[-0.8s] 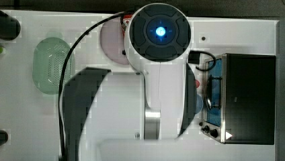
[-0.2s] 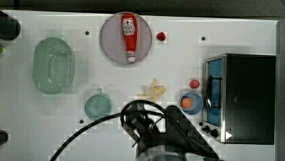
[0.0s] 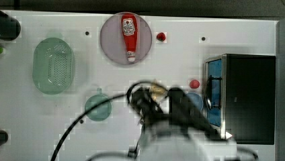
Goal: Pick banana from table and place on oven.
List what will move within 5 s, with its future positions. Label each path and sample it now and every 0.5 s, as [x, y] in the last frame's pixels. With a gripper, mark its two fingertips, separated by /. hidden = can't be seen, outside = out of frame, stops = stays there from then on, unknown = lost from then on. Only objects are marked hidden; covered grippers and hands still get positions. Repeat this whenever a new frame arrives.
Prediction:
gripper: [169, 125]/[146, 97] [165, 105]/[151, 86] [161, 104]/[149, 88] [164, 104]/[155, 89] [162, 103]/[155, 93] [159, 98]/[155, 92] [161, 96]/[156, 89] [178, 83]/[172, 73] [220, 93]/[214, 84] [257, 105]/[251, 97] [258, 110]/[252, 102]

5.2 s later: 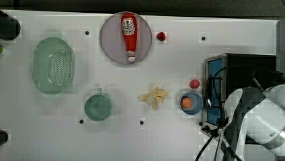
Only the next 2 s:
gripper: [254, 109]/[247, 99] [255, 108]/[238, 90] [226, 97]/[206, 80] [139, 114]/[112, 93] [145, 116]/[121, 90]

